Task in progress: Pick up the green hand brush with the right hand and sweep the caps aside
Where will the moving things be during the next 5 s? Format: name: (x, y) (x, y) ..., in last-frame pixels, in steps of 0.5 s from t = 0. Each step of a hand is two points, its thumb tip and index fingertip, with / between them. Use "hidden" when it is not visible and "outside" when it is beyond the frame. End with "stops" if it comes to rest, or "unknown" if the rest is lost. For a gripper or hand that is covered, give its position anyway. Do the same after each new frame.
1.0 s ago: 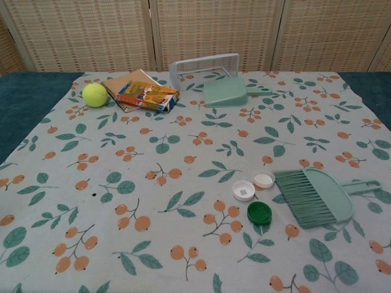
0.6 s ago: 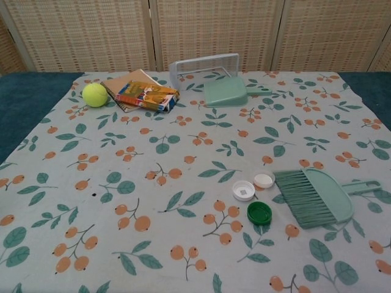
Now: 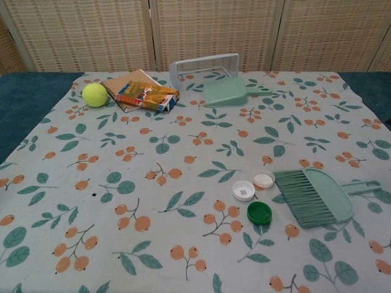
green hand brush: (320, 195) (320, 195) (320, 195) (320, 196) (322, 196) (327, 191) (334, 175) (311, 175) (261, 189) (248, 192) (276, 181)
right robot hand: outside (390, 192)/(374, 172) (378, 192)/(359, 173) (368, 198)/(351, 179) (362, 199)/(351, 185) (367, 195)/(358, 184) (377, 173)/(365, 161) (354, 157)/(339, 146) (299, 159)/(281, 151) (283, 162)/(265, 156) (309, 154)/(292, 148)

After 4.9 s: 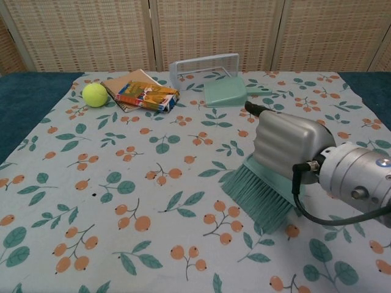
green hand brush: (269, 184) (302, 169) (331, 158) (365, 148) (378, 133) (332, 112) (323, 121) (335, 129) (370, 133) (373, 124) (326, 140)
green bottle cap: hidden hidden hidden hidden hidden (382, 160) (382, 160) (382, 160) hidden (390, 158) (390, 158)
large white bottle cap: hidden hidden hidden hidden hidden (365, 148) (365, 148) (365, 148) (370, 147) (377, 147) (379, 146)
small translucent white cap: hidden hidden hidden (313, 142) (313, 142) (313, 142) hidden hidden (351, 138) hidden hidden
right robot hand: (303, 157)/(285, 151) (334, 143)/(318, 137) (362, 134)/(346, 128) (390, 124)/(380, 119) (390, 110)/(389, 103) (374, 95)/(357, 89) (357, 99)/(342, 94) (366, 105)/(351, 100) outside outside (364, 146)/(354, 134)

